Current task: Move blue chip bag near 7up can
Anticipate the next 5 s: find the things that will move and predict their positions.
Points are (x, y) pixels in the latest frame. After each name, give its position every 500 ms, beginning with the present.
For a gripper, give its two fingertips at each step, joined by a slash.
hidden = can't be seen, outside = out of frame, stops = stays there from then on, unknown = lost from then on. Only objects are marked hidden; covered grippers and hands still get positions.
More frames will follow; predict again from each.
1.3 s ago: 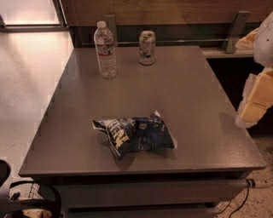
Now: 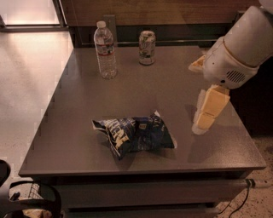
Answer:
blue chip bag: (135, 135) (135, 135) (135, 135) (135, 135) (134, 135) (134, 134) (139, 129) (154, 119) (188, 100) (207, 91) (220, 81)
robot gripper: (197, 132)/(189, 68) (174, 146)/(165, 84) (159, 158)/(149, 97) (148, 161)/(139, 108) (140, 147)/(136, 121) (139, 143)/(137, 124) (143, 138)/(142, 122) (156, 128)/(155, 114) (187, 110)/(186, 99) (205, 101)/(204, 90) (218, 91)/(217, 81)

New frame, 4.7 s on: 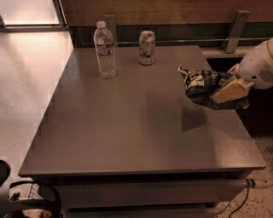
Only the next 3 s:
blue chip bag: (213, 88) (224, 78) (227, 74) (212, 68) (202, 65) (194, 62) (187, 60)
robot gripper: (211, 98)/(210, 87) (222, 87)/(220, 77) (225, 83)/(223, 74) (210, 77)/(209, 68) (201, 73)/(199, 65) (194, 71)/(193, 62) (187, 68)/(186, 60)

